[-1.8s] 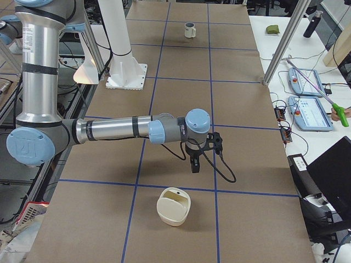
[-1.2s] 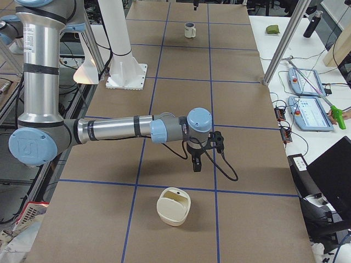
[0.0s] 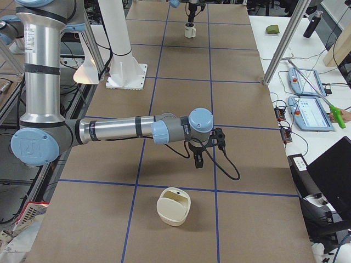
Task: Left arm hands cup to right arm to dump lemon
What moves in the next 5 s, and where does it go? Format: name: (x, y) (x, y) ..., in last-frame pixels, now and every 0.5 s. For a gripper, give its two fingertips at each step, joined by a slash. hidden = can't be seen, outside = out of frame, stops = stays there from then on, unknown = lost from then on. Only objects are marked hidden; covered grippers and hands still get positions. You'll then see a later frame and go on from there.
white mug: (190, 30) (190, 30) (192, 30) (197, 30) (201, 36) (206, 46) (208, 55) (205, 58) (200, 62) (197, 64) (194, 66)
robot's left gripper: (193, 23)/(191, 26) (192, 26)/(192, 26) (191, 25)/(191, 25) (197, 25)/(197, 25) (201, 33)/(201, 33) (206, 43)/(206, 44) (206, 49)/(206, 49) (201, 53)/(202, 53) (196, 58)/(196, 58) (194, 59)/(194, 60) (191, 61)/(191, 61)
robot's right gripper: (194, 147)/(197, 164) (194, 145)/(197, 163) (198, 141)/(202, 158) (203, 121)/(208, 136) (210, 98)/(215, 112) (199, 79)/(205, 89) (188, 68)/(192, 77) (187, 66)/(191, 75) stops

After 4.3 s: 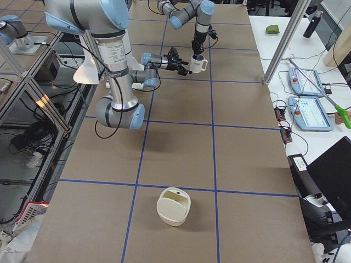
white mug: (198, 64) (195, 65) (193, 67) (192, 67) (191, 67) (191, 69) (193, 73) (191, 90) (185, 123) (179, 155) (176, 166)
yellow-green lemon: hidden hidden hidden hidden hidden hidden hidden hidden hidden (178, 158) (175, 166)
robot's left gripper: (195, 59)/(195, 59) (192, 60)/(192, 61) (190, 62)/(190, 62) (188, 62)/(188, 63) (188, 62)/(188, 63) (188, 60)/(189, 62) (196, 44)/(201, 49) (198, 42)/(204, 48) (199, 44)/(204, 49) stops
robot's right gripper: (188, 65)/(192, 73) (188, 65)/(192, 74) (188, 66)/(192, 74) (188, 66)/(192, 74) (189, 66)/(192, 74) (189, 67)/(192, 74) (191, 67)/(194, 74) (193, 86)/(196, 96) (188, 115)/(190, 129) (180, 152)/(182, 168) (176, 161)/(177, 179)

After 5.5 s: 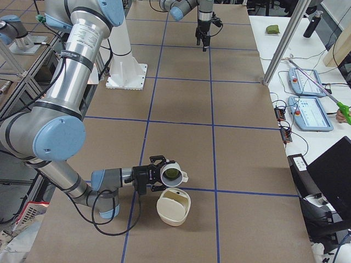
white mug: (173, 174) (173, 180) (174, 182) (176, 181) (179, 180) (179, 180) (176, 182) (177, 178) (181, 171) (190, 159) (199, 147)
robot's right gripper: (176, 163)/(176, 180) (174, 170)/(173, 184) (178, 172)/(176, 184) (183, 171)/(181, 179) (187, 171)/(184, 175) (185, 176)/(182, 176) (180, 182)/(177, 178) (178, 181)/(176, 176) (184, 169)/(180, 168) (192, 154)/(187, 162) (199, 140)/(194, 153)

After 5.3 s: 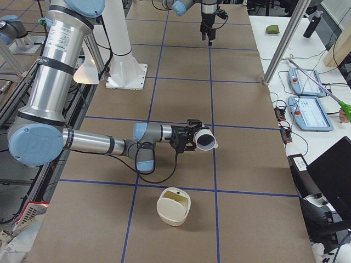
white mug: (205, 139) (208, 115) (211, 91) (212, 73) (207, 69) (208, 67) (209, 64) (209, 64) stops
robot's left gripper: (204, 41)/(210, 46) (208, 40)/(214, 46) (210, 41)/(216, 46) (211, 42)/(217, 49) (207, 46)/(212, 54) (205, 49)/(209, 57) (203, 52)/(208, 58) (204, 54)/(207, 59) stops
robot's right gripper: (208, 130)/(204, 144) (223, 108)/(222, 123) (220, 83)/(221, 94) (211, 72)/(211, 80) (208, 69)/(208, 77) (208, 67)/(208, 75) (210, 64)/(210, 71) stops

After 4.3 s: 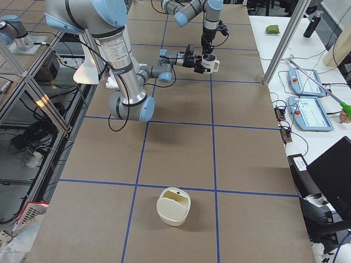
white mug: (210, 64) (210, 62) (210, 61) (210, 60) (214, 54) (213, 45) (203, 32) (197, 30) (191, 27) stops
robot's left gripper: (204, 55)/(206, 58) (204, 55)/(206, 58) (205, 56)/(205, 56) (207, 53)/(207, 53) (213, 42)/(213, 42) (208, 32)/(208, 32) (202, 23)/(202, 24) (195, 20)/(195, 20) (192, 22)/(192, 22) (191, 23)/(191, 23) (195, 14)/(196, 19)
robot's right gripper: (210, 63)/(211, 71) (210, 63)/(210, 70) (209, 61)/(210, 69) (207, 63)/(207, 72) (206, 69)/(207, 78) (217, 77)/(218, 86) (226, 91)/(229, 101) (226, 108)/(230, 118) (224, 110)/(227, 121) (223, 109)/(226, 121) (221, 107)/(222, 119)

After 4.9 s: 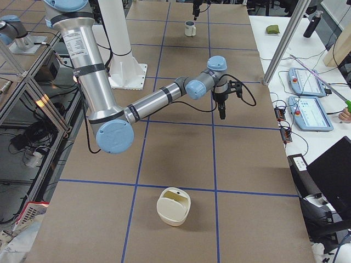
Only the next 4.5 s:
robot's left gripper: (194, 16)/(195, 21) (201, 4)/(200, 9) outside/(202, 1) outside stops
robot's right gripper: (221, 107)/(223, 119) (211, 120)/(214, 134) (191, 147)/(192, 165) (185, 157)/(184, 175) (185, 156)/(184, 175) (187, 156)/(187, 174) (188, 152)/(189, 170) (189, 154)/(190, 172) (188, 154)/(190, 172) (188, 157)/(190, 174)

